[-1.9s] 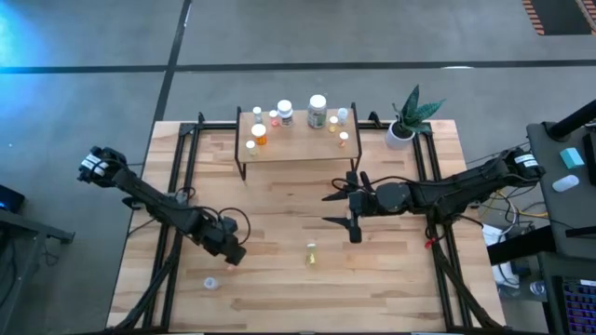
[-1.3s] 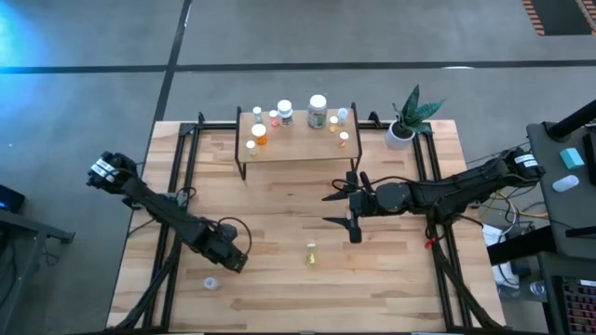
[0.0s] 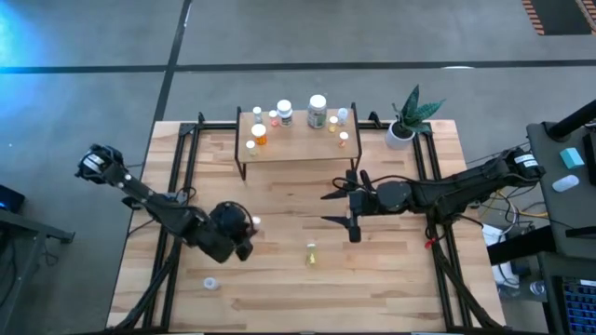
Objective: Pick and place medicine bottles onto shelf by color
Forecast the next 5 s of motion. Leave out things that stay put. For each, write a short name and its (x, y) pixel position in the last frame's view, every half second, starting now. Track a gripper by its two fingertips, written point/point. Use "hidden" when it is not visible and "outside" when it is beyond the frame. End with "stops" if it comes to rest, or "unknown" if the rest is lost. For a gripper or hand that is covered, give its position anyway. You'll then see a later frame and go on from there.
small pink bottle with white cap: (256, 224) (265, 214) (274, 205) stops
robot's left gripper: (253, 229)/(256, 233) (269, 207)/(272, 212) (278, 203)/(280, 208) stops
robot's right gripper: (321, 216)/(320, 200) (319, 211)/(319, 194) (319, 211)/(317, 194) (308, 210)/(305, 195) (310, 213)/(305, 197) (308, 210)/(303, 194) (306, 203)/(303, 188) (306, 203)/(303, 188) (305, 202)/(303, 186) (305, 201)/(303, 187) (307, 210)/(302, 189)

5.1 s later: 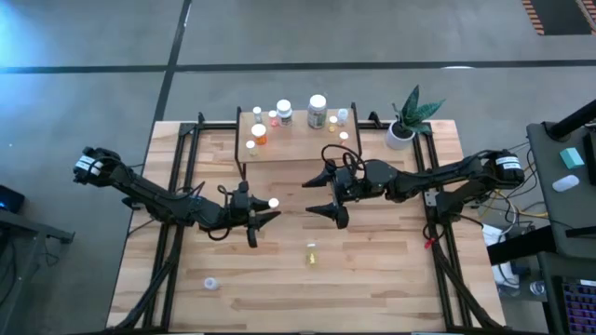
robot's right gripper: (306, 208)/(302, 187) (304, 206)/(300, 186) (285, 212)/(281, 192) (283, 213)/(280, 192) (280, 213)/(277, 192) (277, 213)/(274, 192) (270, 216)/(268, 196) (268, 218)/(265, 199) (268, 219)/(265, 200) (268, 216)/(266, 204) (269, 215)/(267, 206)

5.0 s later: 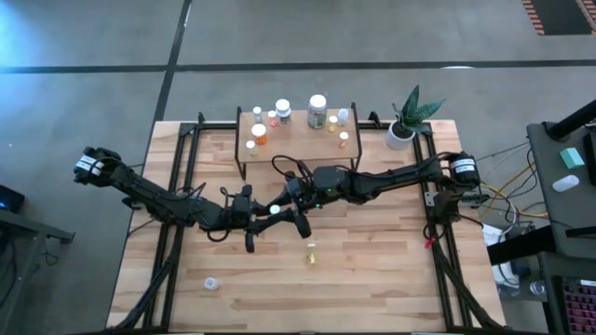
small pink bottle with white cap: (275, 213) (275, 213) (275, 211) (276, 188) (278, 165) (279, 141) stops
robot's left gripper: (280, 213)/(281, 219) (280, 213)/(281, 219) (279, 210)/(281, 222) (264, 198)/(266, 210) stops
robot's right gripper: (269, 215)/(267, 206) (268, 214)/(267, 208) (268, 213)/(267, 207) (268, 204)/(267, 198) (272, 161)/(273, 155) (273, 139)/(275, 134) (269, 135)/(271, 130) (272, 136)/(274, 131) (271, 139)/(276, 130) (273, 140)/(279, 128) (275, 138)/(283, 123)

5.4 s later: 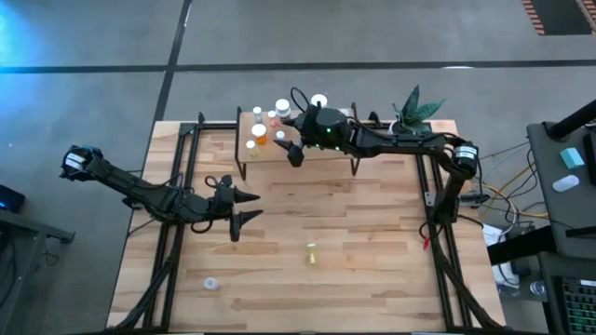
robot's left gripper: (260, 198)/(262, 210) (260, 199)/(263, 211) (257, 200)/(259, 212) (247, 201)/(248, 212) (240, 205)/(241, 216) (230, 189)/(229, 201) (218, 181)/(217, 194) (217, 180)/(216, 192) (233, 203)/(232, 215) (220, 241)/(220, 253) (206, 277)/(207, 290)
robot's right gripper: (276, 139)/(283, 122) (279, 153)/(284, 134) (290, 183)/(293, 162) (310, 198)/(311, 181) (315, 204)/(315, 187) (319, 208)/(319, 190) (320, 209)/(319, 191) (320, 209)/(319, 191) (327, 207)/(326, 189) stops

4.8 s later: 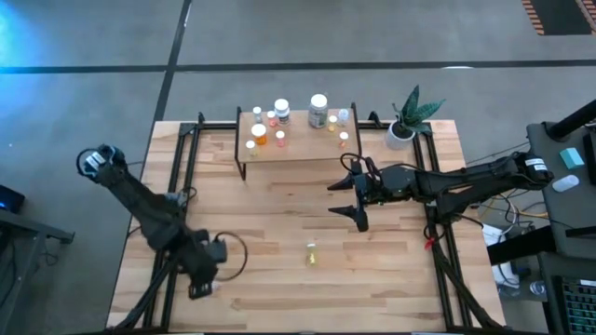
translucent lavender bottle: (211, 284) (211, 284) (211, 284) (211, 284) hidden hidden hidden hidden hidden (270, 228) (284, 190)
robot's left gripper: (212, 267)/(212, 280) (210, 281)/(211, 294) (211, 282)/(212, 295) (210, 283)/(211, 297) (209, 283)/(211, 296) (205, 280)/(207, 292) (210, 275)/(212, 292) (209, 279)/(211, 289) (224, 274)/(226, 282) (268, 222)/(268, 231) (279, 183)/(280, 192)
robot's right gripper: (328, 209)/(327, 190) (328, 209)/(327, 190) (328, 208)/(327, 190) (327, 207)/(326, 189) (327, 206)/(326, 187) (327, 206)/(326, 187) (327, 206)/(326, 188) (327, 206)/(326, 188) (327, 206)/(326, 188) (330, 204)/(330, 185) (340, 193)/(340, 173)

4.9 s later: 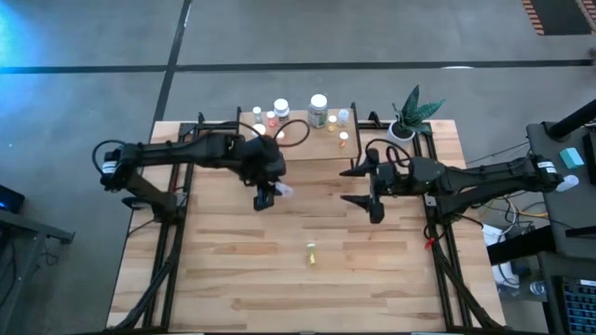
robot's right gripper: (341, 196)/(339, 176) (338, 188)/(339, 169) (339, 185)/(340, 165) (332, 193)/(332, 174) (308, 199)/(310, 180) (291, 199)/(294, 181) (285, 198)/(289, 177) (283, 200)/(285, 179) (283, 195)/(285, 183) stops

